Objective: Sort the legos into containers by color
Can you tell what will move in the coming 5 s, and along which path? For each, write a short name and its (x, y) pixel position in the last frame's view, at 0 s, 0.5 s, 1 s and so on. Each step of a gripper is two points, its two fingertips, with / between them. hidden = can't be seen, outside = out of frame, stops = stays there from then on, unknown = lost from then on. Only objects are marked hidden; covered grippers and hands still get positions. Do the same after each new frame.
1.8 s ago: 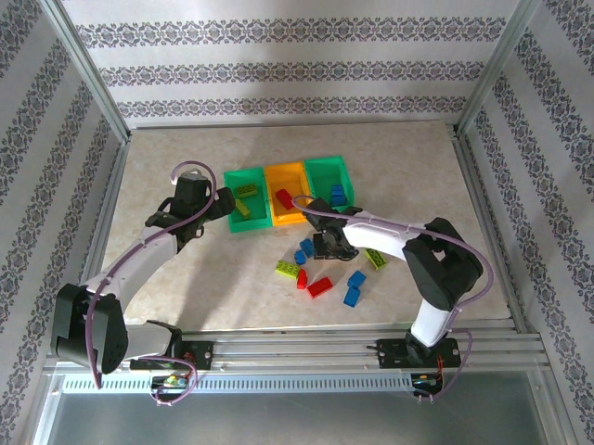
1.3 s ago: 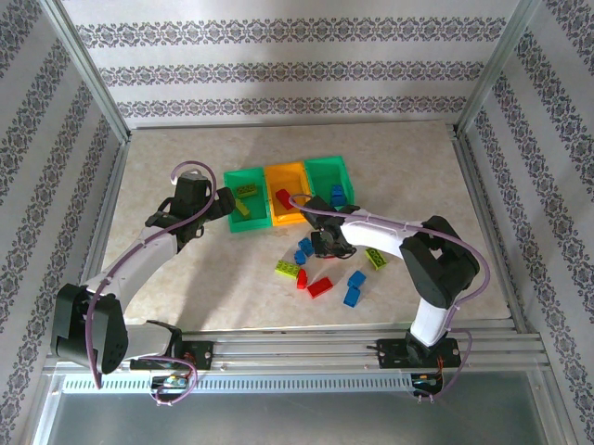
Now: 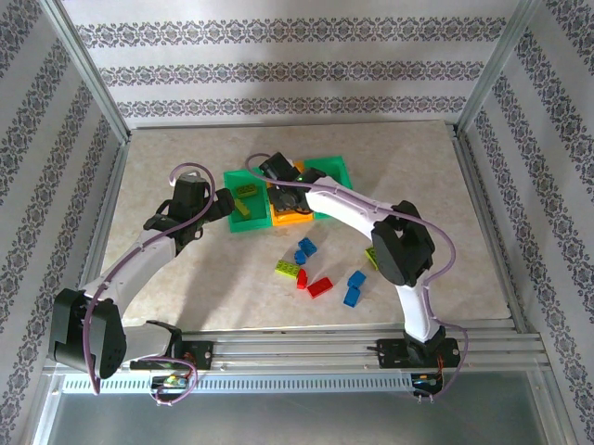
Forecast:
robot's right gripper: (283, 198)/(289, 197) (285, 193)/(296, 191) (284, 189)/(299, 186) (302, 208)/(321, 207) (344, 262)/(364, 268) (348, 275)/(370, 284) (347, 276)/(365, 284) (346, 275)/(357, 280) (343, 269)/(352, 272) (343, 226)/(353, 229) (337, 190)/(346, 192)

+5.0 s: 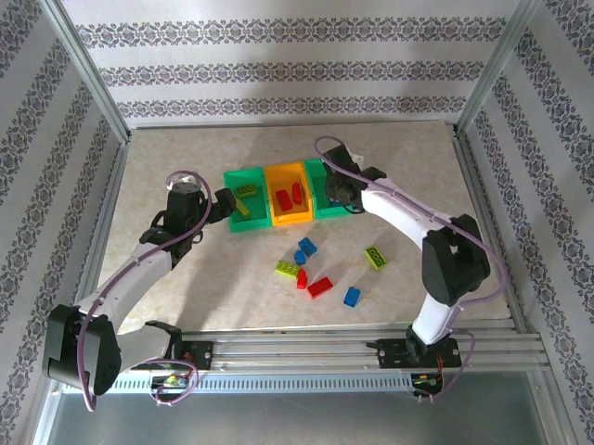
robot's left gripper: (197, 205)/(227, 195) (195, 205)/(225, 195) (196, 209)/(227, 200) (224, 224)/(257, 224) (256, 248)/(287, 257) (267, 253)/(296, 264) (266, 255)/(295, 266) (260, 258)/(285, 264) (250, 257)/(277, 264) (251, 258)/(282, 268) (254, 263)/(282, 272)
robot's right gripper: (337, 189)/(346, 191) (327, 184)/(337, 185) (321, 182)/(335, 185) (325, 183)/(345, 186) (344, 199)/(374, 206) (360, 209)/(393, 221) (365, 210)/(397, 223) (367, 211)/(399, 225) (369, 210)/(400, 225) (374, 209)/(405, 225) (374, 211)/(405, 227)

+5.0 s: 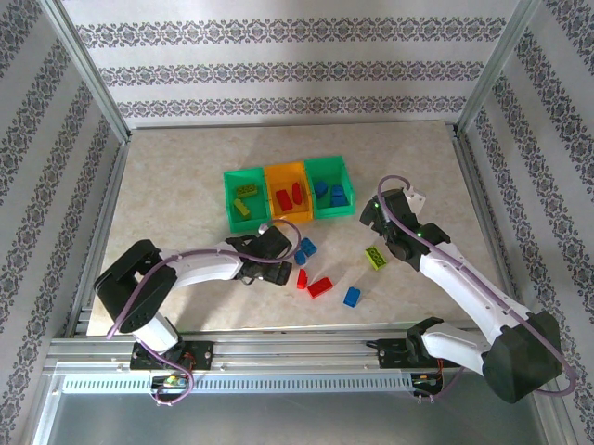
robot's left gripper: (254, 263)/(282, 272) (259, 262)/(277, 268) (247, 223)/(266, 226) (226, 186)/(246, 187) (217, 182)/(237, 181) (221, 185)/(240, 186) (230, 186)/(249, 187) (232, 189)/(253, 190) (228, 186)/(257, 187) (219, 179)/(252, 177) (216, 179)/(248, 177)
robot's right gripper: (374, 211)/(405, 227) (374, 211)/(405, 227) (378, 214)/(409, 231) (377, 214)/(408, 230) (374, 202)/(405, 218) (373, 202)/(405, 218) (375, 213)/(408, 227) (371, 237)/(404, 249) (353, 250)/(385, 259) (342, 285)/(368, 294) (341, 294)/(358, 300)

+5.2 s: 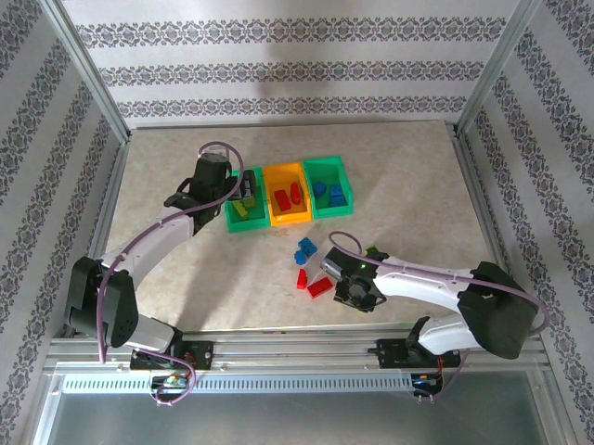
robot's left gripper: (214, 180)/(247, 177) (208, 181)/(241, 178) (202, 188)/(236, 184) (201, 192)/(235, 188) (200, 195)/(234, 191) (199, 197)/(233, 193) (200, 200)/(234, 195) (203, 201)/(236, 197) stops
robot's right gripper: (344, 298)/(356, 303) (341, 275)/(350, 278) (337, 203)/(346, 206) (328, 178)/(337, 179) (325, 171)/(339, 173) (328, 173)/(345, 175) (328, 197)/(348, 198) (328, 226)/(347, 226) (309, 250)/(328, 249) (296, 244)/(319, 243) (309, 247)/(328, 248)

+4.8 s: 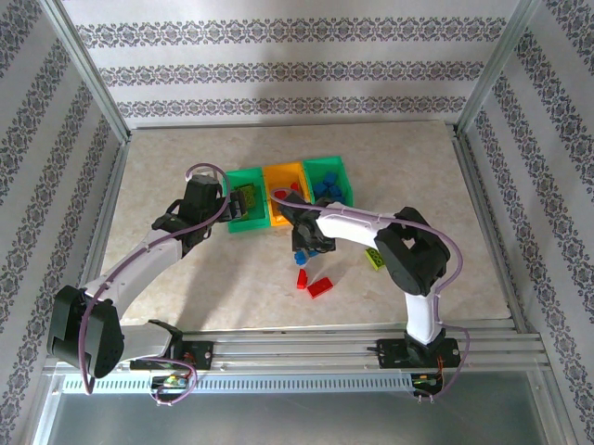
blue square lego brick: (310, 248) hidden hidden hidden hidden (323, 201) stops
robot's left gripper: (205, 203)/(237, 198) (205, 205)/(238, 200) (205, 207)/(238, 202) (206, 207)/(238, 202) (207, 207)/(239, 202) (209, 207)/(241, 203) (220, 211)/(252, 208) (247, 226)/(278, 230) (267, 243)/(297, 252) (282, 266)/(306, 277) (291, 273)/(308, 281)
robot's right gripper: (303, 245)/(325, 244) (312, 249)/(327, 250) (320, 242)/(328, 243) (336, 203)/(344, 204) (332, 194)/(341, 196) (324, 192)/(338, 194) (324, 190)/(339, 193) (334, 194)/(356, 198) (350, 211)/(382, 220) (363, 224)/(395, 236) (364, 224)/(396, 237)

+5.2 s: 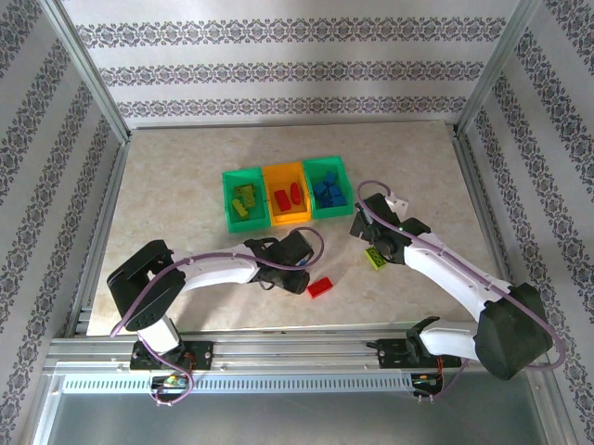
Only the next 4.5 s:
robot's left gripper: (289, 278)/(302, 284) (280, 277)/(296, 286) (284, 272)/(301, 281) (287, 271)/(296, 276) (282, 248)/(291, 253) (276, 191)/(285, 193) (281, 176)/(290, 178) (279, 173)/(293, 177) (274, 184)/(291, 189) (276, 217)/(298, 228)

